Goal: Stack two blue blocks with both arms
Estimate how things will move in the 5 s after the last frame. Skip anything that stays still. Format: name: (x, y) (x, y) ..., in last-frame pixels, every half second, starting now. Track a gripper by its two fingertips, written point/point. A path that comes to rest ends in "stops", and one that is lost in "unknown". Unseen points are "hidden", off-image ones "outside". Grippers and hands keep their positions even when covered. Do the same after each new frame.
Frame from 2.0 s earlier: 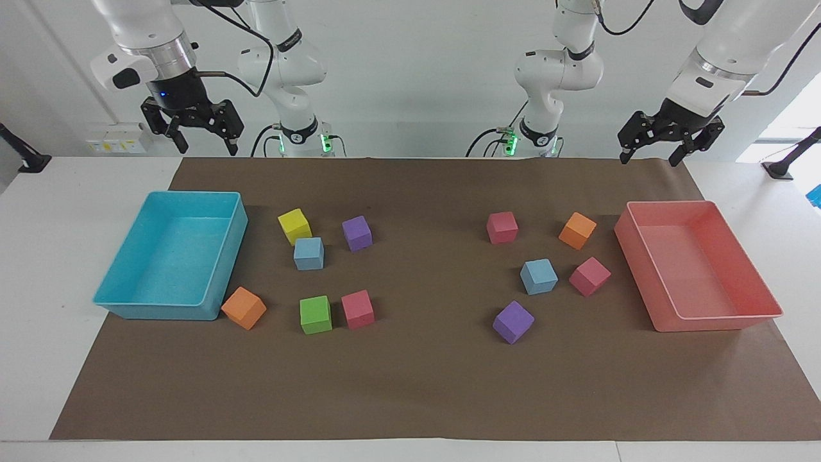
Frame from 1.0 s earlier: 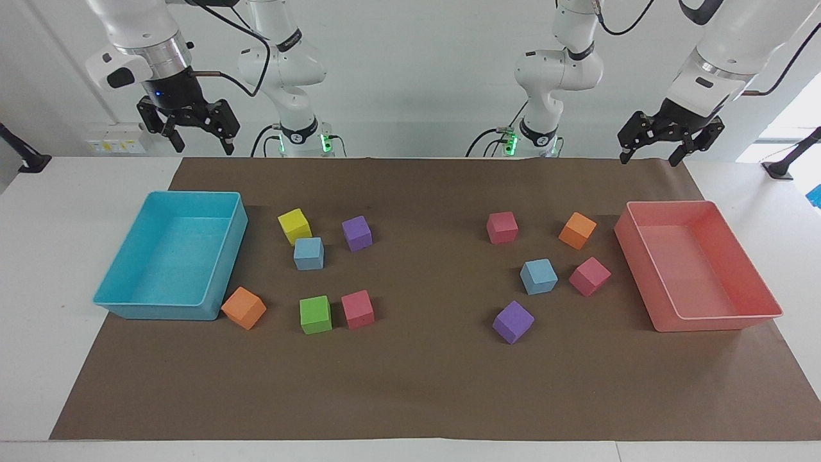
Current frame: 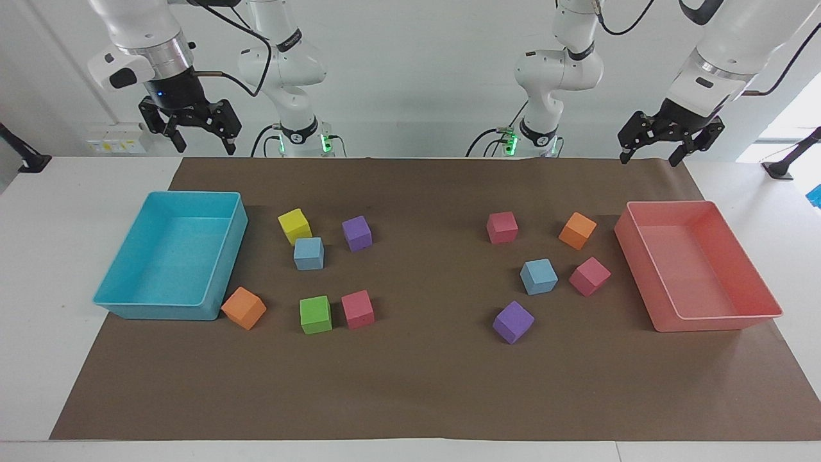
light blue block: (309, 254) (309, 254) (309, 254) (309, 254) (309, 254) (309, 254) (309, 254) (308, 254) (305, 253) (310, 248) (337, 247)
robot's right gripper: (184, 149)/(230, 151) (199, 159)/(244, 161) (218, 177)/(262, 178) (240, 197)/(282, 196) (271, 234)/(309, 233) (285, 248)/(320, 247) (289, 253)/(323, 252) (291, 258)/(324, 255) (298, 258)/(319, 256) (291, 251)/(316, 246) (321, 250)/(346, 245)

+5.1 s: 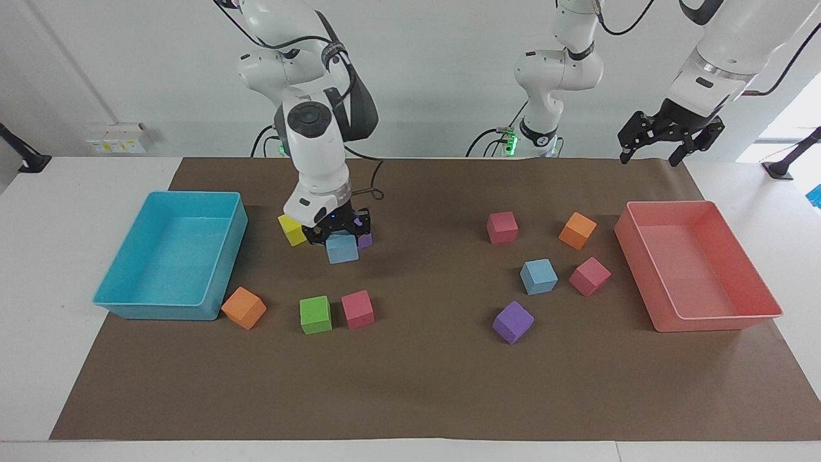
light blue block: (341, 246) (412, 254) (436, 261) (430, 264) stops
robot's left gripper: (627, 160)/(673, 162) (627, 160)/(673, 162) (627, 160)/(673, 162) (627, 160)/(673, 162) (627, 161)/(674, 163) (629, 165)/(676, 167) (624, 187)/(671, 189) (585, 224)/(629, 224) (546, 253)/(584, 251) (525, 266)/(560, 263) (521, 273)/(554, 269)
robot's right gripper: (330, 250)/(355, 245) (398, 257)/(422, 255) (423, 264)/(446, 263) (417, 269)/(440, 268) (414, 268)/(436, 267) (408, 260)/(444, 258) (366, 240)/(407, 240) (331, 224)/(373, 219) (337, 241)/(371, 225) (362, 259)/(384, 248) (388, 263)/(388, 263)

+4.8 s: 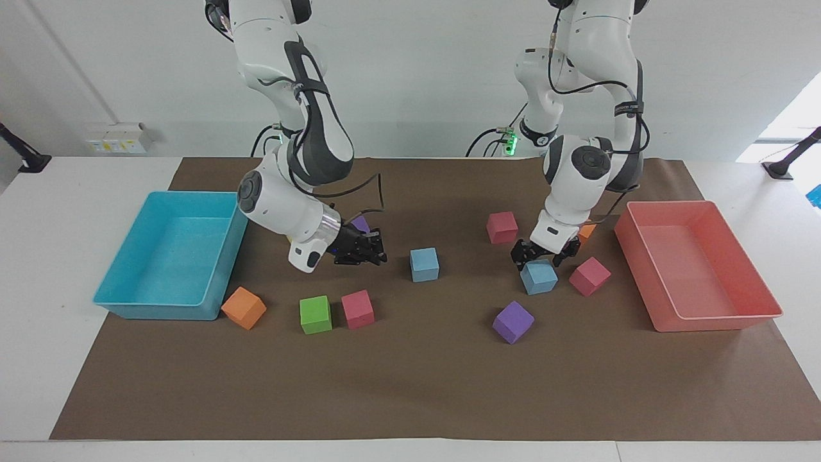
light blue block: (539, 276) (539, 276) (539, 276) (540, 278) (541, 267) (508, 266) (462, 261) (439, 253) (425, 250) stops
robot's left gripper: (522, 270)/(555, 266) (520, 276)/(552, 272) (522, 279)/(549, 275) (527, 280)/(547, 278) (528, 266)/(551, 264) (493, 264)/(517, 263) (448, 260)/(472, 259) (426, 252)/(449, 252) (411, 251)/(434, 251) stops
robot's right gripper: (378, 262)/(385, 259) (389, 267)/(390, 267) (397, 268)/(397, 268) stops

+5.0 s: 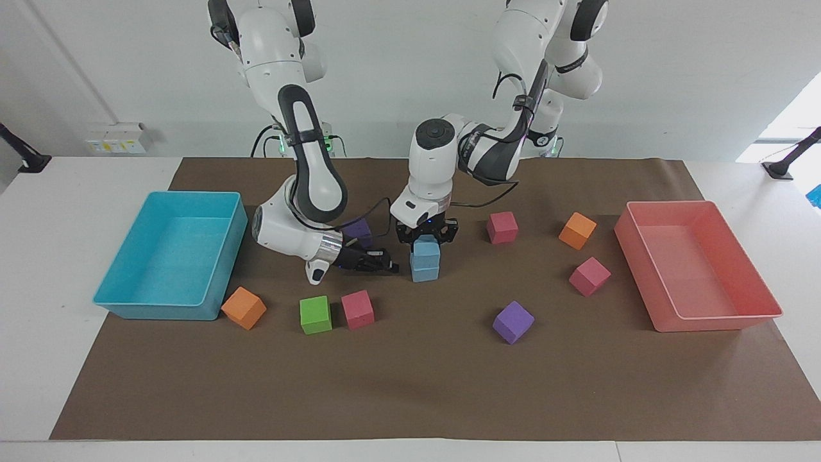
robot's left gripper: (414, 252)/(436, 251) (414, 252)/(436, 251) (407, 250)/(442, 249) (408, 246)/(444, 246) (434, 239)/(473, 238) (512, 231)/(552, 232) (579, 217)/(623, 219) (610, 204)/(658, 207) (641, 185)/(690, 187) (628, 175)/(675, 179) (629, 174)/(676, 178)
robot's right gripper: (397, 270)/(397, 270) (397, 270)/(397, 270) (397, 270)/(397, 270) (397, 270)/(397, 270) (388, 269)/(391, 267) (352, 263)/(377, 258) (300, 259)/(337, 254) (231, 244)/(271, 245) (201, 200)/(245, 202) (184, 153)/(231, 156) (188, 147)/(234, 151)

